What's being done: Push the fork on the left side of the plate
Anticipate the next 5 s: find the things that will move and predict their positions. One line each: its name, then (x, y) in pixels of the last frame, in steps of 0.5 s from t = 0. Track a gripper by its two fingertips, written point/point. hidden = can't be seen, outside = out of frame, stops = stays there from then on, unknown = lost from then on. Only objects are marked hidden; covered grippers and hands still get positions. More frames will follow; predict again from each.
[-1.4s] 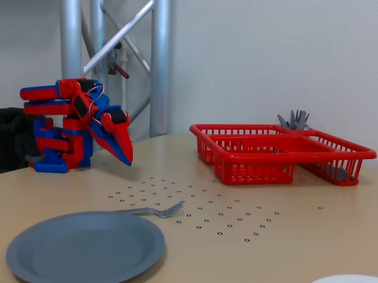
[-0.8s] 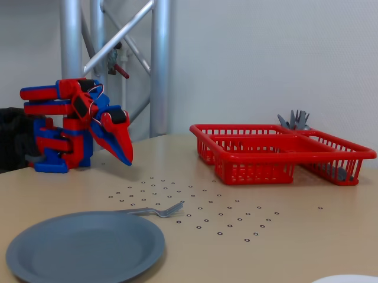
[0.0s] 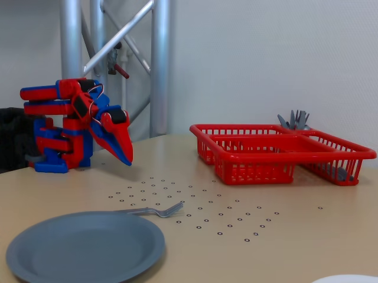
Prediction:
gripper: (133, 170)/(133, 170) (133, 170)/(133, 170) (137, 177)/(137, 177) (172, 168)/(172, 168) (171, 184)/(171, 184) (166, 198)/(166, 198) (169, 208)/(169, 208) (174, 209)/(174, 209) (177, 206)/(177, 206) (180, 205)/(180, 205) (179, 213)/(179, 213)

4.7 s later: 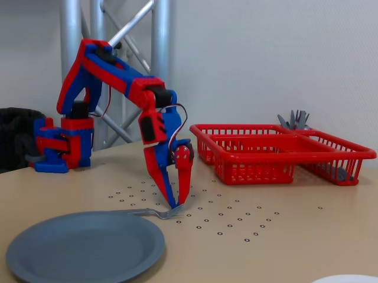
gray plastic fork: (144, 212) (143, 215) (141, 218) stops
gripper: (178, 209)/(178, 209) (177, 214)/(177, 214) (173, 219)/(173, 219) (171, 222)/(171, 222) (200, 163)/(200, 163) (169, 147)/(169, 147) (153, 154)/(153, 154) (134, 169)/(134, 169) (131, 171)/(131, 171) stops

